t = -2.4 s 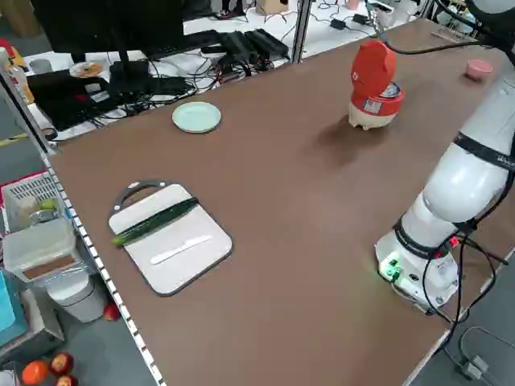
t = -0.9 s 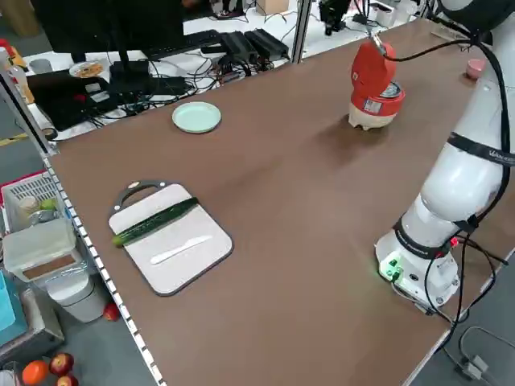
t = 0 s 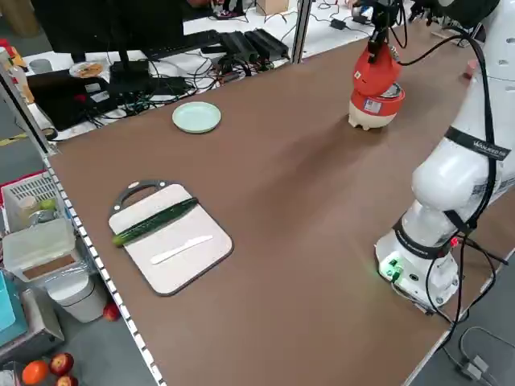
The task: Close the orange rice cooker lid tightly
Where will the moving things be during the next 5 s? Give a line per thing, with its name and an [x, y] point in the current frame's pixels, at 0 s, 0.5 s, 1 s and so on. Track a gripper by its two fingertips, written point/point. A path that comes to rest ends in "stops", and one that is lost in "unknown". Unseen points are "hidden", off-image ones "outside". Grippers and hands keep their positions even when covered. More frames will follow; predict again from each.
orange rice cooker lid: [377, 70] [378, 74] [380, 78] [382, 82] stops
left gripper: [370, 63]/[373, 61] [374, 69]/[377, 67] [379, 75]/[381, 73] [383, 80]/[385, 79] [382, 80]/[384, 78] [381, 80]/[383, 78] [350, 53]/[352, 51] [319, 27]/[321, 25] [308, 21]/[310, 20] [296, 16]/[299, 14] [288, 14]/[291, 12]
right gripper: [408, 20]/[410, 22] [404, 38]/[407, 40] [401, 55]/[403, 58] [398, 73]/[399, 76] [400, 81]/[402, 84] [402, 88]/[404, 92] stops

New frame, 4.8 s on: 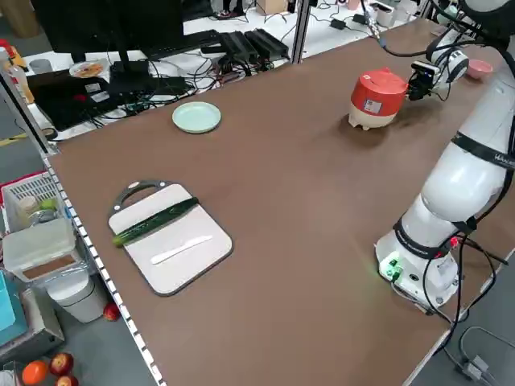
left gripper: [290, 13]/[292, 11] [286, 15]/[288, 13] [282, 16]/[285, 15] [279, 18]/[282, 16] [280, 18]/[282, 16] [281, 17]/[284, 15] [283, 16]/[285, 14] [284, 15]/[287, 14] stops
right gripper: [400, 88]/[402, 91] [399, 88]/[401, 91] [399, 88]/[400, 91] [398, 88]/[400, 91] [397, 86]/[399, 89] [392, 77]/[394, 81] [387, 69]/[389, 72] [383, 59]/[385, 63] [383, 47]/[385, 50] [383, 39]/[385, 42] outside

